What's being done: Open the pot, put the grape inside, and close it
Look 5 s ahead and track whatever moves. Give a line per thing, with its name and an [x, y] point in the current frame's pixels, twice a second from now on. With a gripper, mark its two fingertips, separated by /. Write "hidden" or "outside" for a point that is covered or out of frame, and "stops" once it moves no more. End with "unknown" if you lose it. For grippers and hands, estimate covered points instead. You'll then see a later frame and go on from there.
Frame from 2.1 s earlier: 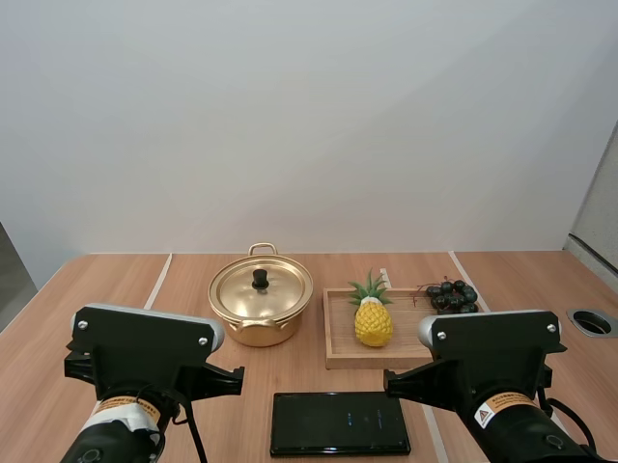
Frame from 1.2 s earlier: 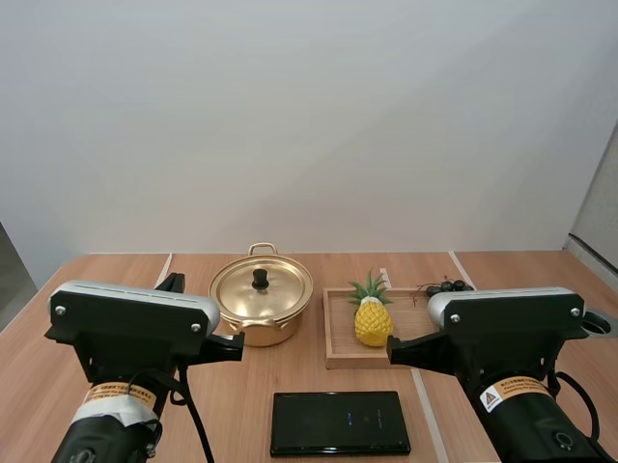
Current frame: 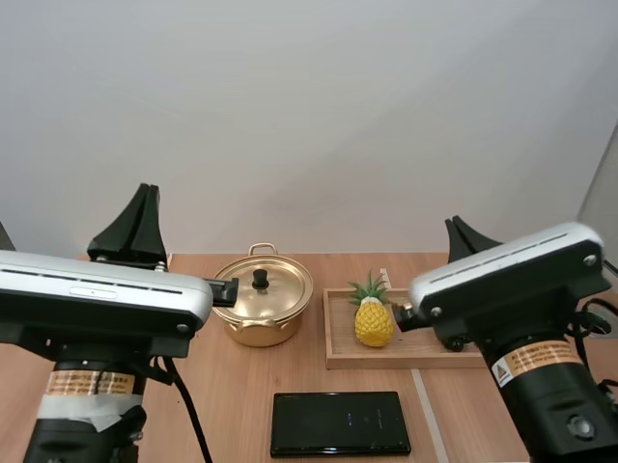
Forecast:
robot's left gripper: [151, 193]/[151, 193] [88, 3]/[88, 3] outside [200, 78]/[200, 78] [214, 126]/[214, 126] [228, 166]/[228, 166] [215, 172]/[254, 176] [213, 174]/[257, 182] [222, 176]/[264, 185] [231, 229]/[268, 238] [234, 247]/[266, 263]
robot's right gripper: [455, 225]/[455, 225] [532, 94]/[532, 94] [511, 85]/[511, 85] [483, 123]/[483, 123] [501, 187]/[501, 187] [498, 217]/[498, 217] [475, 217]/[521, 216] [469, 217]/[527, 214] stops

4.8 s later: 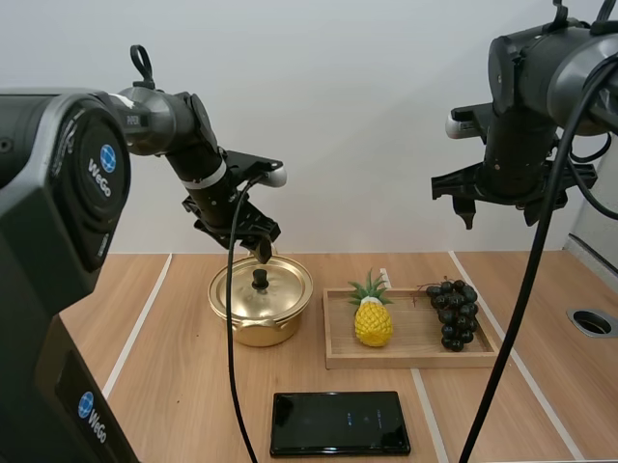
gold pot lid with black knob: [261, 287] [261, 287] [261, 287] [261, 287] [261, 287] [260, 284] [260, 277] [259, 269] [247, 176] [221, 76] [207, 18]
robot's left gripper: [232, 243]/[267, 256] [236, 252]/[263, 272] [260, 246]/[290, 261] [256, 247]/[289, 257] [245, 262]/[278, 273] [243, 267]/[275, 279] [253, 275]/[267, 280] [253, 253]/[265, 257] [238, 162]/[254, 168] [200, 37]/[224, 46] outside
robot's right gripper: [468, 217]/[527, 214] [468, 217]/[527, 214] [468, 217]/[527, 214] [468, 217]/[527, 214] [468, 217]/[527, 214] [468, 217]/[527, 214] [468, 217]/[527, 214] [468, 217]/[527, 214] [468, 217]/[527, 214] [452, 229]/[505, 228] [440, 270]/[489, 269]

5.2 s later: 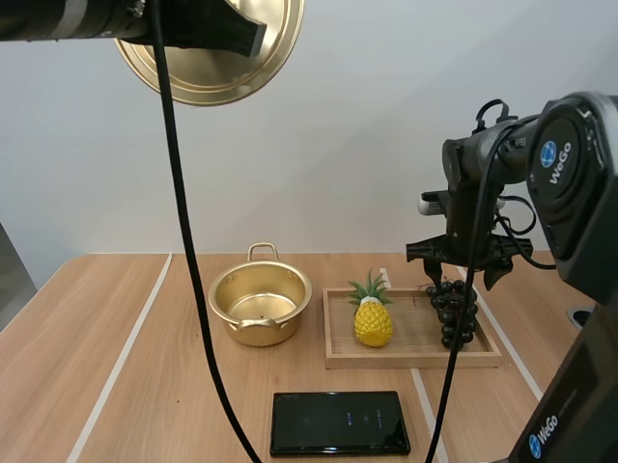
gold pot lid with black knob: [208, 20] [208, 20] [208, 20] [208, 20] [205, 17] [184, 6] [172, 3] [169, 3] [165, 2] stops
bunch of dark grapes: [455, 312] [455, 312] [454, 313] [452, 296] [456, 228] [393, 202] [306, 216] [267, 250] [264, 266] [262, 282] [261, 292]
robot's left gripper: outside outside/[213, 0] outside/[213, 0] outside/[213, 0] outside/[213, 0] outside outside outside outside outside outside
robot's right gripper: [438, 281]/[485, 281] [436, 309]/[482, 309] [433, 320]/[476, 319] [444, 316]/[470, 314] [454, 232]/[481, 228] [388, 208]/[410, 203] [291, 216]/[309, 207] [259, 264]/[275, 251] [259, 284]/[274, 271] [262, 302]/[276, 290] [280, 294]/[295, 282]

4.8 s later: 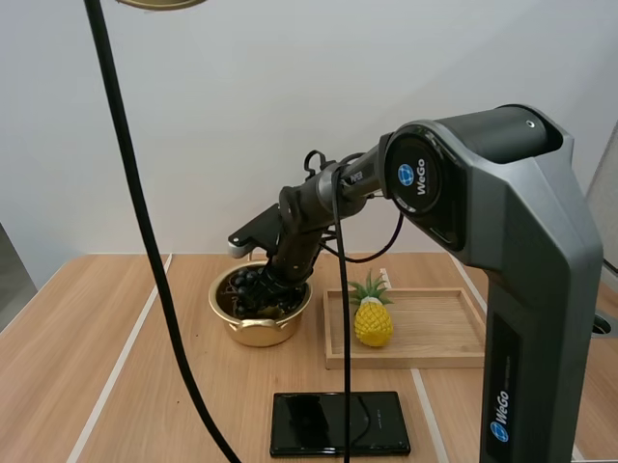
gold pot lid with black knob: [160, 2] [162, 3] [162, 3] [162, 3] [162, 3] [162, 3] [122, 1] [147, 7] [198, 117] [224, 194] [239, 240]
robot's left gripper: outside outside outside outside outside outside outside outside [188, 101]/[209, 106] [216, 177]/[233, 182] [232, 224]/[248, 227]
robot's right gripper: [277, 296]/[291, 284] [271, 303]/[286, 292] [263, 308]/[279, 297] [263, 307]/[278, 297] [249, 317]/[278, 295] [244, 223]/[278, 204] [348, 122]/[391, 118] [402, 78]/[454, 78] [405, 60]/[463, 61] [411, 59]/[472, 59] [410, 68]/[471, 67]

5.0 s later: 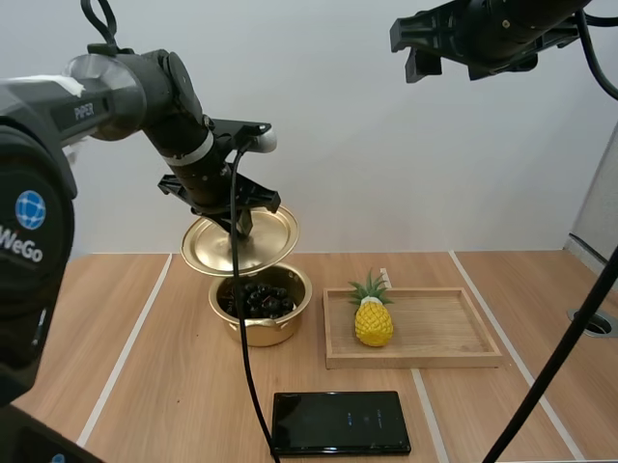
gold pot lid with black knob: [239, 240] [246, 255] [253, 270] [258, 280] [259, 284] [260, 289] [254, 289] [256, 290] [261, 289] stops
robot's left gripper: [232, 224]/[248, 227] [253, 239]/[268, 242] [250, 257]/[264, 261] [252, 264]/[266, 267] [252, 273]/[266, 277] [253, 277]/[267, 280] [248, 276]/[261, 280] [250, 278]/[263, 283] [252, 277]/[266, 282] [250, 278]/[263, 283] [238, 280]/[263, 287]

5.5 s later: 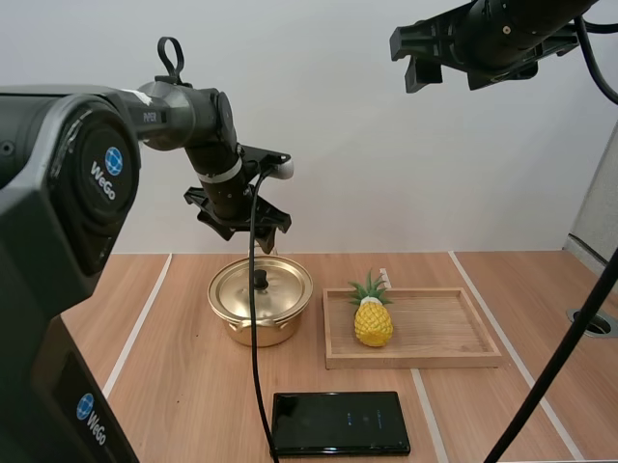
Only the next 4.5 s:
robot's left gripper: [231, 233]/[270, 244] [222, 160]/[264, 169] [207, 47]/[236, 54] outside outside outside outside [1, 55]/[1, 55] [74, 154]/[74, 154] [128, 168]/[128, 168]
robot's right gripper: [410, 78]/[471, 77] [415, 80]/[476, 77] [427, 56]/[477, 52] [457, 28]/[457, 28] outside outside [530, 24]/[530, 24] [524, 60]/[524, 60] [504, 165]/[504, 165] [501, 182]/[501, 182]

